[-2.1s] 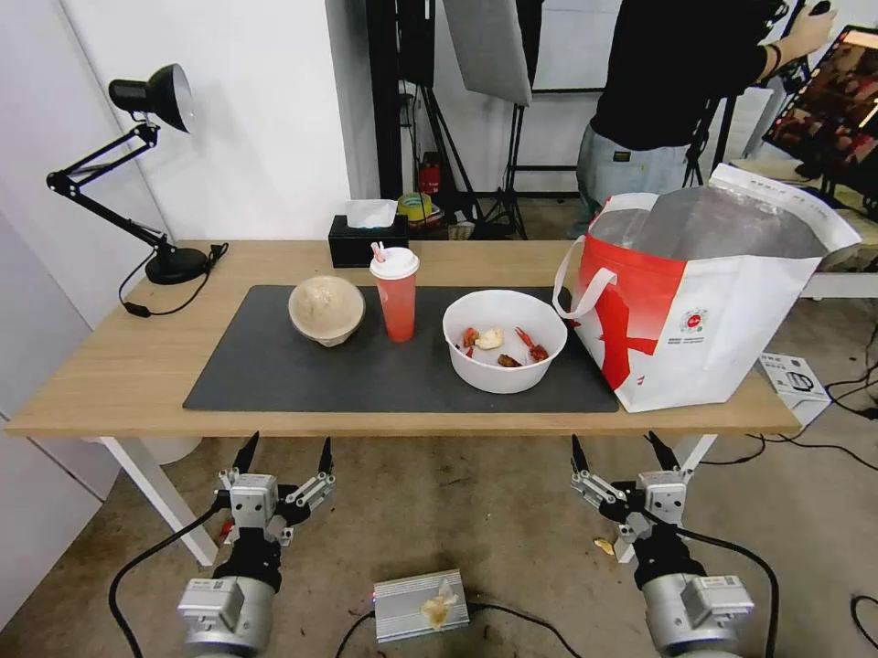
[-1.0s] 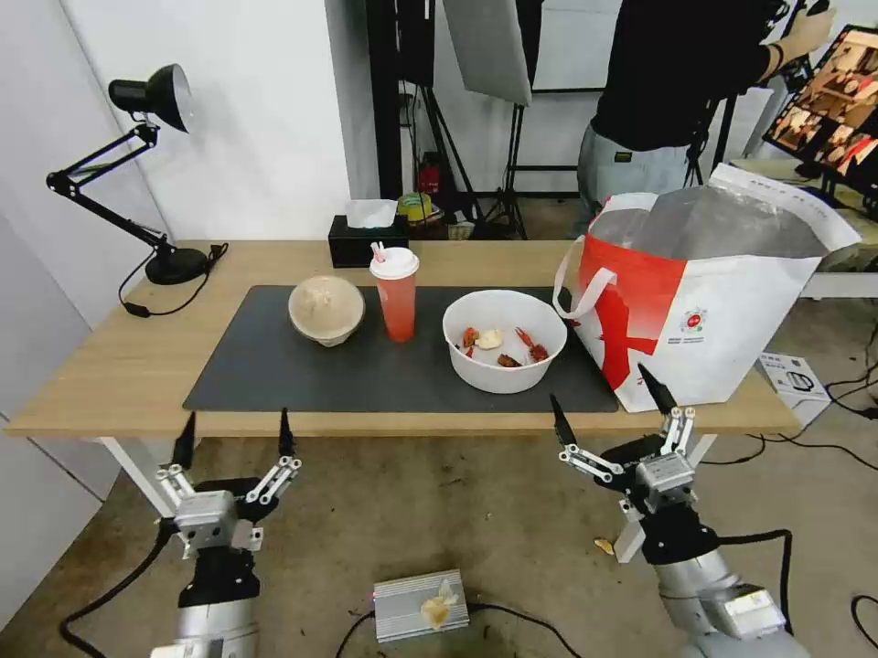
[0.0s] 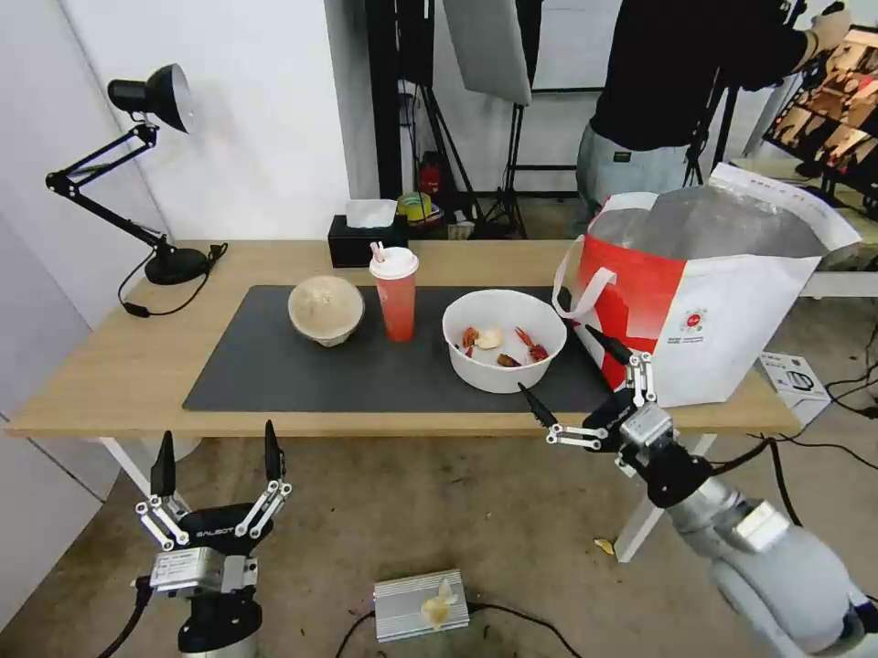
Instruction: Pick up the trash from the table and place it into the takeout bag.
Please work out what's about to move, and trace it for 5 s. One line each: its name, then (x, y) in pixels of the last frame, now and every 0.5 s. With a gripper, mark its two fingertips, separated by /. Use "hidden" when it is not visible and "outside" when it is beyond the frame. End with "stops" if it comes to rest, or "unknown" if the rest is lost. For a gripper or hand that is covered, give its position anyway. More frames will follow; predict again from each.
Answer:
white plastic bowl with food scraps: (503, 341) (503, 341) (503, 341) (503, 341) (503, 341) (503, 341) (503, 341) (505, 340) (510, 335) (516, 330) (511, 326)
robot's left gripper: (160, 439)/(266, 425) (215, 454)/(306, 447) (220, 456)/(310, 450) (219, 455)/(310, 450) (220, 458)/(310, 452) (222, 462)/(311, 456) (220, 462)/(310, 456) (217, 462)/(308, 456) (214, 461)/(306, 454) (209, 459)/(302, 452) (206, 458)/(300, 451)
robot's right gripper: (590, 332)/(519, 388) (572, 319)/(517, 378) (543, 319)/(502, 381) (531, 314)/(503, 379) (521, 309)/(508, 372) (510, 334)/(511, 393) (503, 346)/(507, 402) (503, 339)/(506, 394) (502, 353)/(503, 382) (502, 369)/(502, 370) (500, 370)/(500, 370)

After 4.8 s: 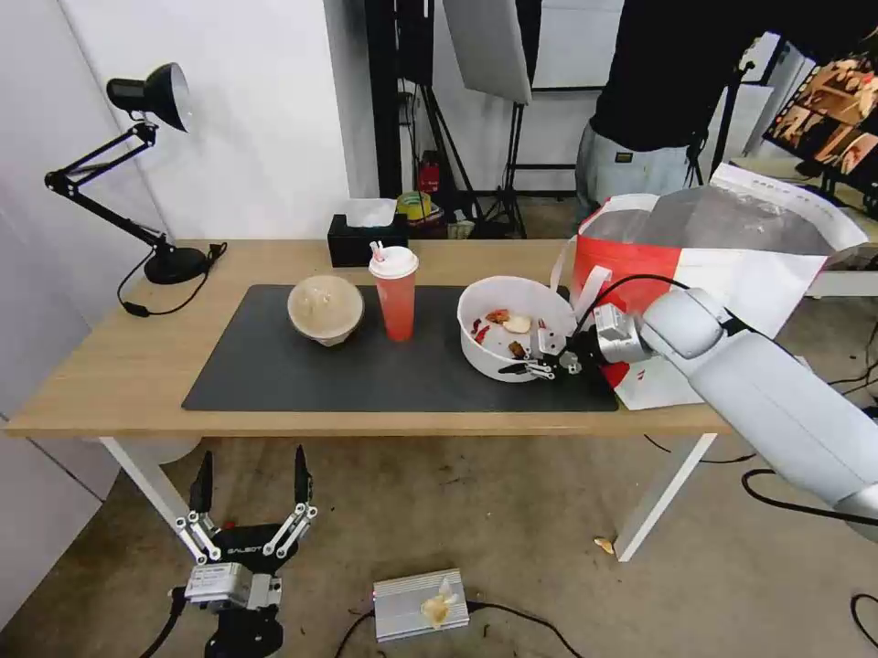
white plastic bowl with food scraps: (516, 329) (505, 321) (484, 315) (494, 245) (506, 195) (509, 148) (524, 90) (567, 134) (615, 169) (665, 199) hidden
robot's right gripper: (502, 371)/(502, 371) (492, 364)/(492, 364) (474, 358)/(474, 358) (484, 293)/(484, 293) (496, 238)/(496, 238) (498, 191)/(498, 191) (510, 141)/(510, 141) (546, 169)/(546, 169) (603, 209)/(603, 209) (646, 232)/(646, 232) (643, 240)/(643, 240)

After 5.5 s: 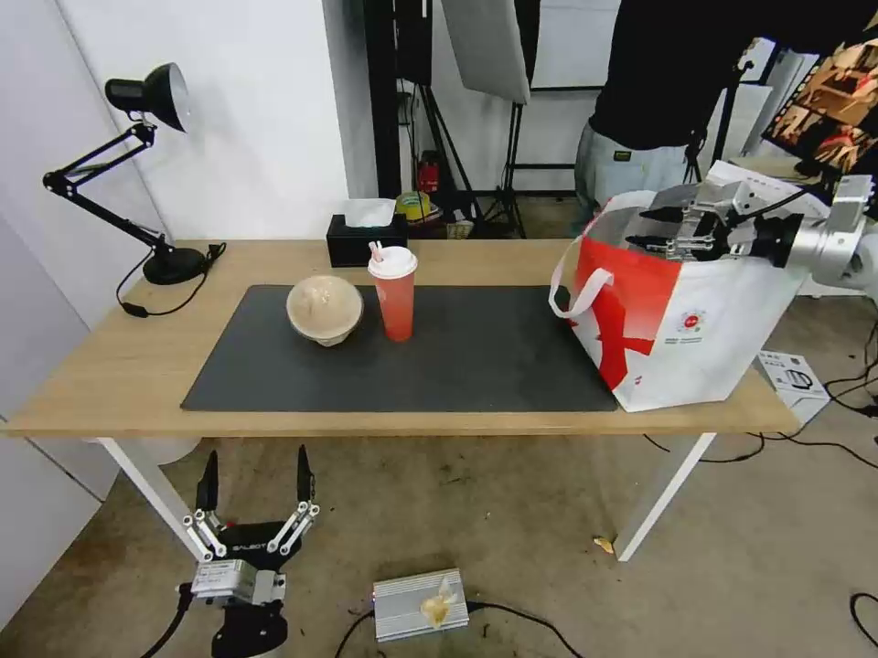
robot's left gripper: (213, 458)/(304, 451) (209, 459)/(302, 452) (202, 458)/(297, 451) (200, 458)/(295, 450) (194, 458)/(290, 449) (189, 457)/(285, 447) (201, 461)/(293, 450) (200, 462)/(293, 451) (196, 462)/(290, 451) (184, 463)/(280, 451) (176, 465)/(273, 452)
robot's right gripper: (644, 216)/(632, 237) (660, 195)/(634, 244) (657, 183)/(626, 232) (607, 190)/(553, 228) (576, 276)/(509, 303) (607, 382)/(533, 398) (627, 445)/(552, 455) (631, 446)/(556, 456) (573, 415)/(502, 440) (524, 359)/(461, 404) (473, 317)/(417, 354)

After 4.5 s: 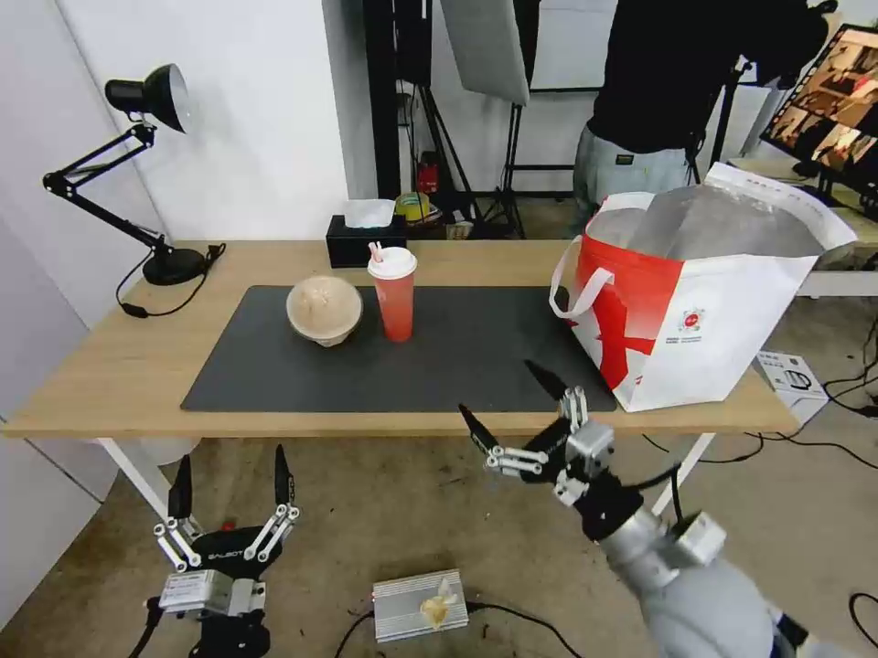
robot's left gripper: (185, 463)/(281, 452) (176, 465)/(273, 452) (179, 467)/(273, 454) (183, 469)/(276, 456) (185, 473)/(277, 460) (187, 483)/(279, 471) (185, 492)/(276, 480) (186, 493)/(276, 481) stops
robot's right gripper: (527, 365)/(463, 409) (477, 317)/(421, 355) (448, 303)/(394, 336) (448, 283)/(396, 310) (441, 281)/(388, 303) (438, 281)/(383, 300) (444, 277)/(389, 285) (434, 289)/(380, 294) (424, 285)/(371, 288) (426, 290)/(374, 291) (431, 294)/(381, 293)

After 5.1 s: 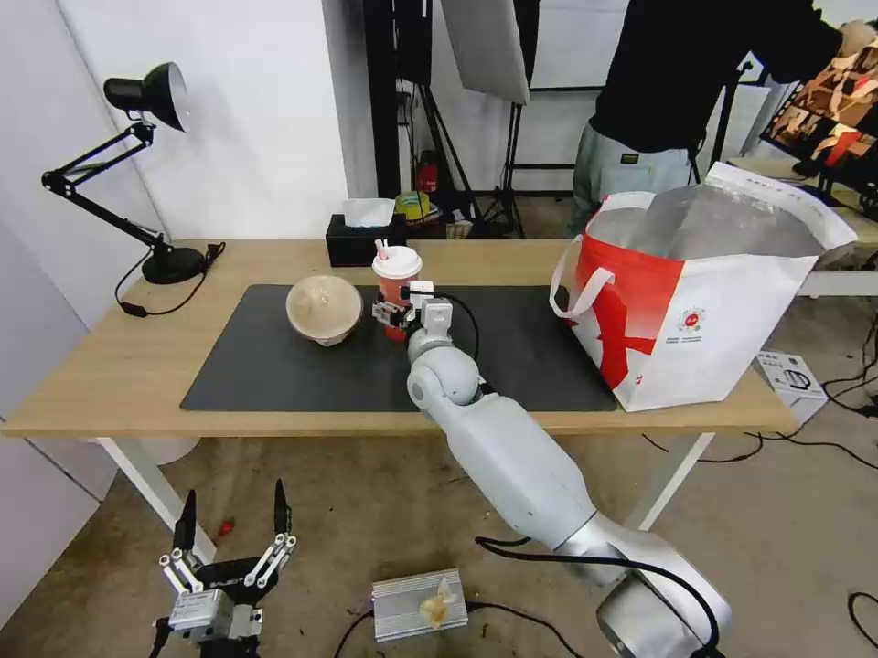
red cup with white lid: (398, 291) (394, 291) (394, 291) (394, 291) (389, 285) (402, 259) (451, 228) (536, 189) (629, 153) (700, 133) (702, 163)
robot's left gripper: (191, 498)/(280, 485) (195, 498)/(283, 485) (195, 497)/(284, 485) (197, 498)/(284, 485) (198, 499)/(285, 487) (187, 494)/(277, 481) (187, 491)/(277, 478) (190, 485)/(281, 473) (194, 486)/(283, 473) stops
robot's right gripper: (431, 294)/(381, 294) (420, 294)/(370, 294) (414, 286)/(364, 287) (417, 287)/(369, 288) (397, 294)/(375, 295) (400, 253)/(398, 253) (446, 235)/(445, 235) (533, 190)/(532, 190) (617, 154)/(616, 154) (677, 148)/(676, 148) (686, 172)/(686, 172)

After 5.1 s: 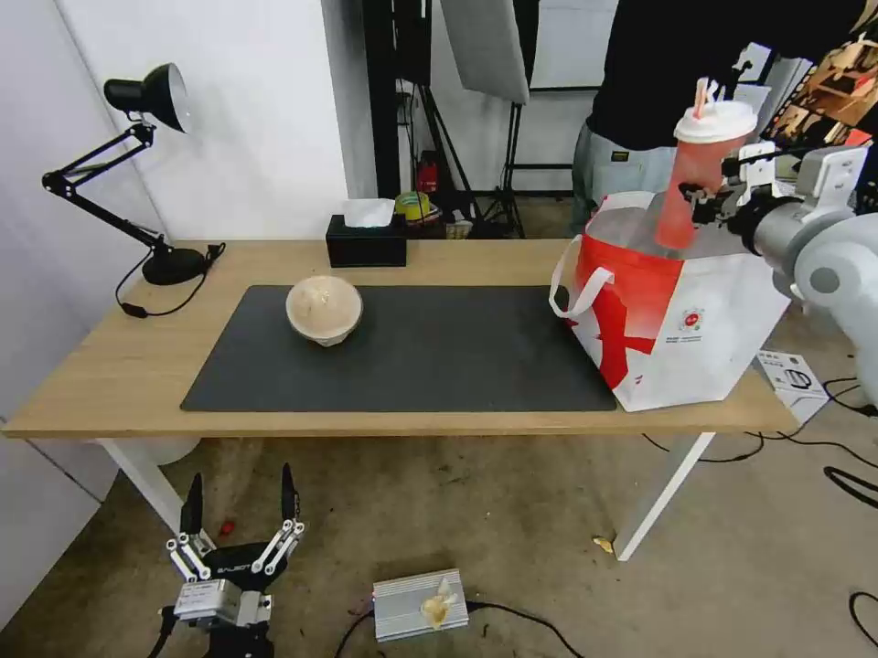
red cup with white lid: (701, 170) (700, 206) (680, 222) (661, 239) hidden hidden hidden hidden hidden hidden hidden
robot's left gripper: (196, 481)/(287, 469) (193, 480)/(285, 468) (193, 481)/(285, 469) (197, 479)/(289, 468) (195, 479)/(287, 468) (189, 478)/(282, 466) (179, 475)/(274, 462) (174, 474)/(270, 460) (169, 473)/(266, 460) (159, 473)/(258, 457) (159, 473)/(257, 456)
robot's right gripper: (685, 183)/(685, 184) (689, 213)/(688, 214) (669, 240)/(669, 240) (686, 230)/(660, 242) (721, 213)/(662, 244) (719, 197)/(654, 223) (709, 181)/(632, 184) (690, 253)/(603, 255) (676, 362)/(588, 366) (656, 414)/(575, 416) (646, 432)/(567, 435)

